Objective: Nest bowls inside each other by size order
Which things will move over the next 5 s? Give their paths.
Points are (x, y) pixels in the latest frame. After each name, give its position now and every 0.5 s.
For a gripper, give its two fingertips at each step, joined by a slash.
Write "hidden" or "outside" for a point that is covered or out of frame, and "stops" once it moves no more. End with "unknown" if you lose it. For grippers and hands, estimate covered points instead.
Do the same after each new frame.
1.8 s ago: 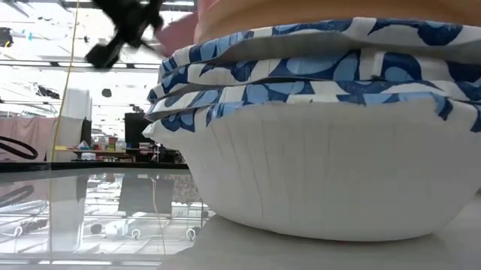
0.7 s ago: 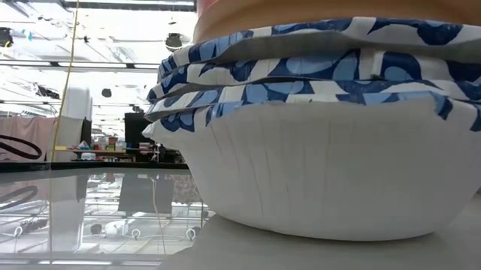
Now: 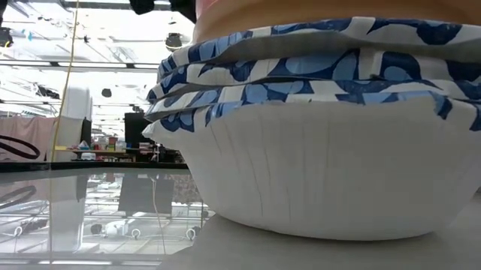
robot's left gripper: (209, 33)/(209, 33) (210, 29)/(210, 29) (210, 29)/(210, 29) (210, 33)/(210, 33) (224, 25)/(224, 25) (224, 25)/(237, 22) outside outside outside outside outside
robot's right gripper: (299, 33)/(300, 34) (273, 7)/(282, 18) (269, 3)/(280, 17) outside/(284, 10) (264, 31)/(273, 37) (279, 45)/(280, 46) (296, 12)/(297, 14) outside (290, 33)/(290, 36) (306, 70)/(305, 73) (296, 73)/(295, 76)

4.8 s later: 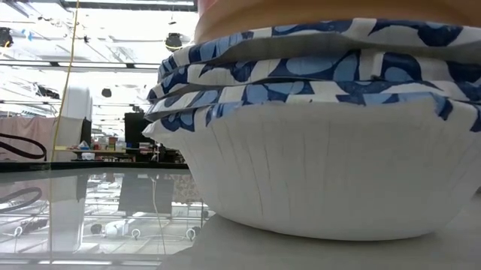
robot's right gripper: (299, 69)/(299, 71) (305, 61)/(303, 72) (294, 43)/(290, 73) (293, 34)/(285, 67) (291, 30)/(282, 63) outside/(295, 24) outside/(320, 10) (307, 26)/(302, 39) (318, 47)/(315, 53) (362, 93)/(364, 94) (358, 121)/(358, 121)

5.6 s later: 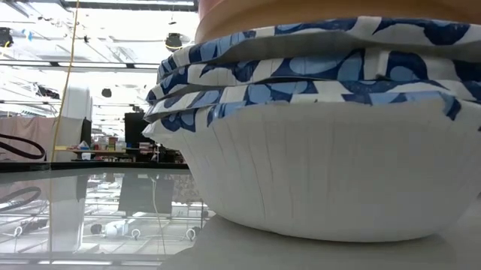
robot's right gripper: (351, 152)/(351, 149) (355, 155)/(355, 155) (328, 89)/(328, 89) outside outside outside outside outside outside outside outside

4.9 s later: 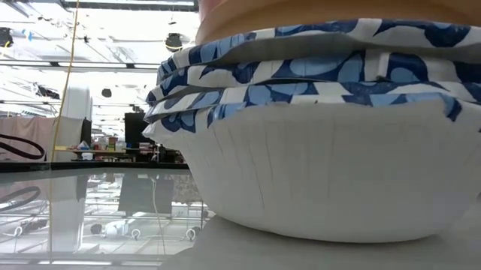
robot's left gripper: outside outside outside outside outside outside outside outside outside outside (135, 9)/outside
robot's right gripper: outside outside outside/(373, 2) (391, 3)/(380, 20) (437, 83)/(440, 89) (430, 117)/(436, 118) (438, 136)/(439, 138) (440, 140)/(440, 140) (406, 117)/(406, 117) (372, 73)/(372, 73) (331, 32)/(331, 32)

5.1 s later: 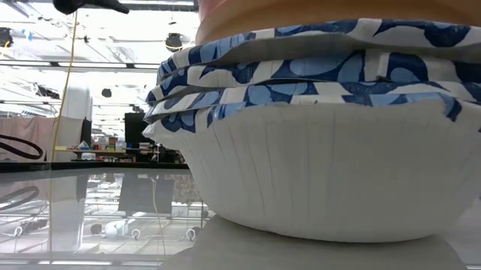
robot's left gripper: (130, 11)/outside (126, 18)/outside (126, 18)/outside (125, 19)/outside (125, 19)/outside (123, 22)/(134, 1) stops
robot's right gripper: (324, 22)/(324, 22) (311, 0)/(311, 1) (317, 18)/(317, 21) (318, 0)/(312, 26) outside outside outside/(479, 65) outside outside outside (400, 51)/(400, 52)

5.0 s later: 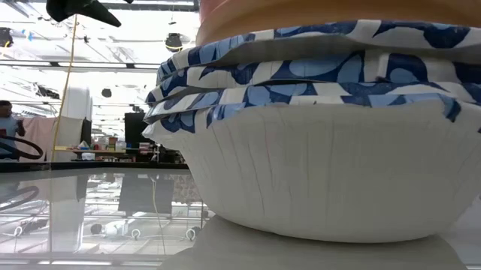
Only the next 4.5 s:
robot's left gripper: (121, 24)/(132, 3) (121, 23)/(132, 3) (121, 24)/(132, 3) (120, 25)/(131, 4) (120, 25)/(130, 5) (119, 25)/(130, 5) (119, 25)/(129, 4) (119, 25)/(129, 5) (138, 6)/outside outside
robot's right gripper: (400, 51)/(400, 52) outside (312, 11)/(312, 12) (308, 8)/(307, 11) outside/(302, 1) outside/(287, 17) outside outside/(239, 16) outside outside

